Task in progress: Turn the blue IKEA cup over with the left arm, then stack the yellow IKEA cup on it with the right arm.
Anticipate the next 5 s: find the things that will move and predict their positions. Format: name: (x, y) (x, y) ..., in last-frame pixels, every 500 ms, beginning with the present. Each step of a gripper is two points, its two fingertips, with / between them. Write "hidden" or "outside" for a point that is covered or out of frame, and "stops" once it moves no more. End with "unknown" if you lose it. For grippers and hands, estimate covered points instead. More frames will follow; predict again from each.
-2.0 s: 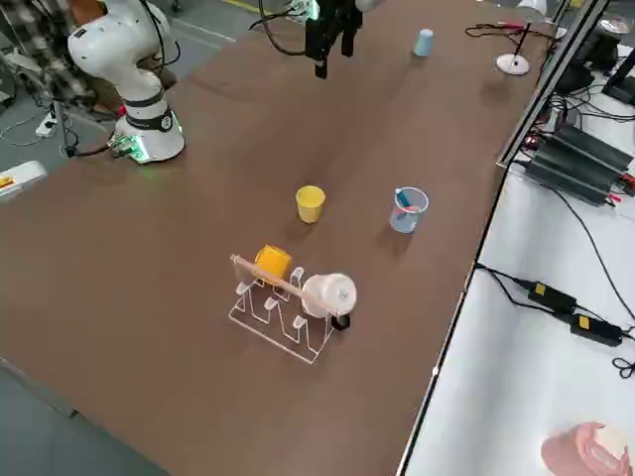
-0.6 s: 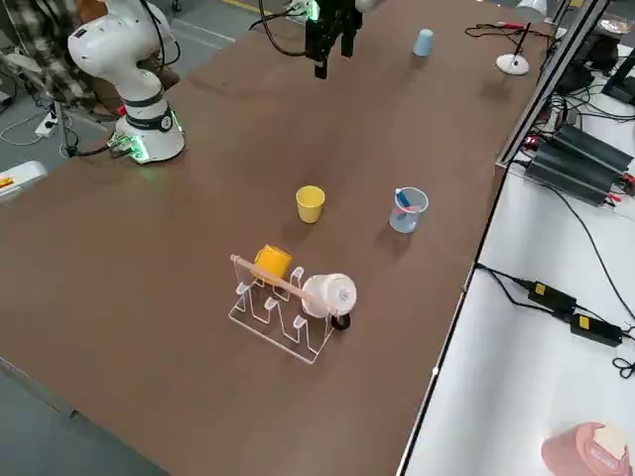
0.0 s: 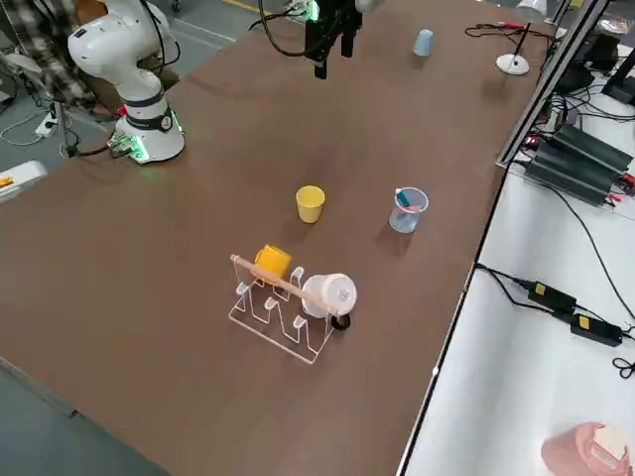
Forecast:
robot's left gripper: outside outside outside/(448, 4) (424, 16)/(440, 26) (424, 26)/(441, 35) (417, 32)/(434, 40) (416, 37)/(433, 45) (415, 41)/(432, 48) stops

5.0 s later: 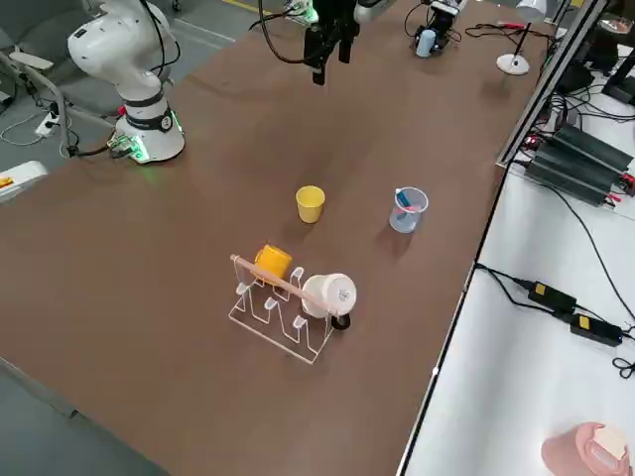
light blue plastic cup: (426, 44) (437, 25) (448, 6) hidden hidden hidden (405, 23) (391, 33) (371, 51) (369, 70) (365, 78)
robot's left gripper: (416, 44)/(429, 50) (434, 26)/(448, 30) (438, 3)/(454, 7) outside outside outside (413, 9)/(429, 11) (389, 36)/(403, 40) (371, 53)/(384, 57) (367, 73)/(378, 77) (362, 82)/(370, 86)

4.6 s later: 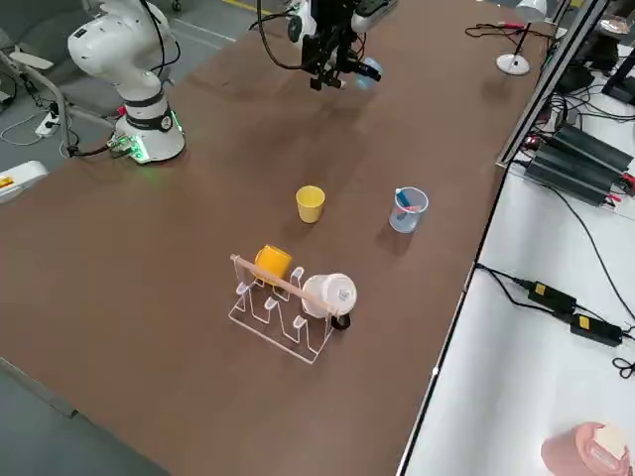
light blue plastic cup: (368, 73) (365, 79) (361, 85) (358, 90) (359, 91) stops
robot's left gripper: (367, 75)/(378, 79) (359, 85)/(367, 89) (361, 88)/(369, 93) (360, 89)/(369, 94) (360, 89)/(369, 94) (360, 88)/(369, 94) (359, 87)/(370, 92) (366, 66)/(379, 68) (400, 5)/outside outside outside
robot's right gripper: (317, 87)/(340, 67) (316, 90)/(340, 70) (317, 91)/(340, 71) (317, 92)/(340, 72) (317, 92)/(340, 72) (317, 92)/(340, 72) (316, 92)/(340, 72) (312, 99)/(337, 79) (312, 135)/(335, 114) (300, 170)/(322, 150) (296, 199)/(316, 179)

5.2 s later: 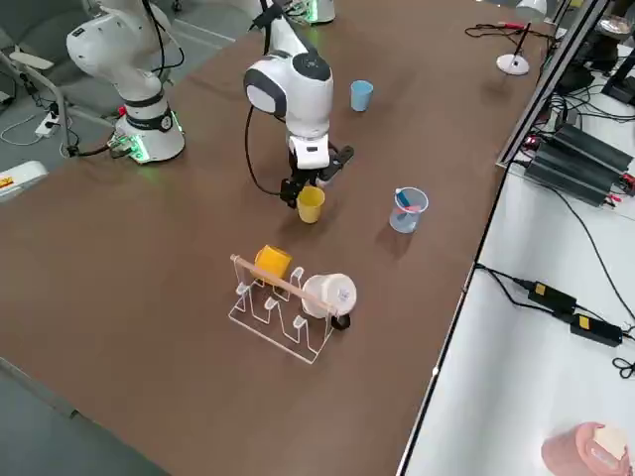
yellow plastic cup: (311, 203) (311, 203) (311, 203) (311, 203) (311, 203) (312, 204) (315, 206) (329, 190) (345, 170) (362, 136) (379, 99)
robot's right gripper: (294, 205)/(314, 185) (291, 211)/(310, 192) (292, 215)/(311, 196) (295, 220)/(313, 200) (297, 223)/(313, 206) (301, 220)/(309, 212) (307, 213)/(308, 212) (307, 209)/(308, 209) (332, 180)/(333, 179) (350, 151)/(351, 150) (375, 106)/(375, 105)

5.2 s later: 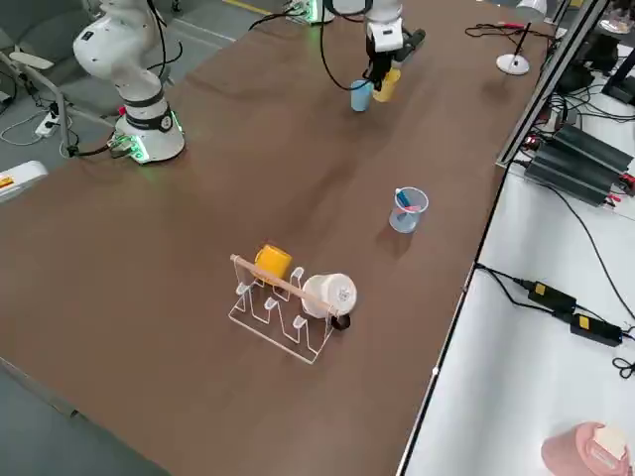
yellow plastic cup: (386, 84) (381, 80) (375, 75) (370, 70) (367, 67) (364, 63) (362, 68) (363, 71) (363, 75) (363, 82) (363, 85)
robot's right gripper: (378, 89)/(379, 88) (374, 72)/(375, 72) (368, 70)/(369, 69) (364, 75)/(365, 75) (362, 75)/(362, 74) (357, 68)/(358, 67) (356, 73)/(357, 72) (356, 75)/(356, 74) (359, 76)/(360, 76) (358, 85)/(359, 84) (359, 86)/(361, 83)

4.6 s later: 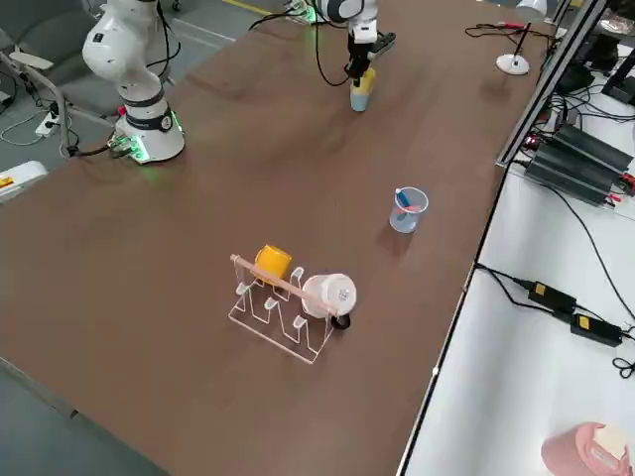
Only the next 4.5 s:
robot's right gripper: (358, 86)/(358, 85) (358, 86)/(363, 82) (357, 88)/(373, 77) (374, 105)/(388, 91) (372, 135)/(383, 120) (364, 125)/(377, 108) (337, 97)/(361, 82) (320, 90)/(348, 71) (317, 87)/(347, 69) (327, 89)/(356, 72)

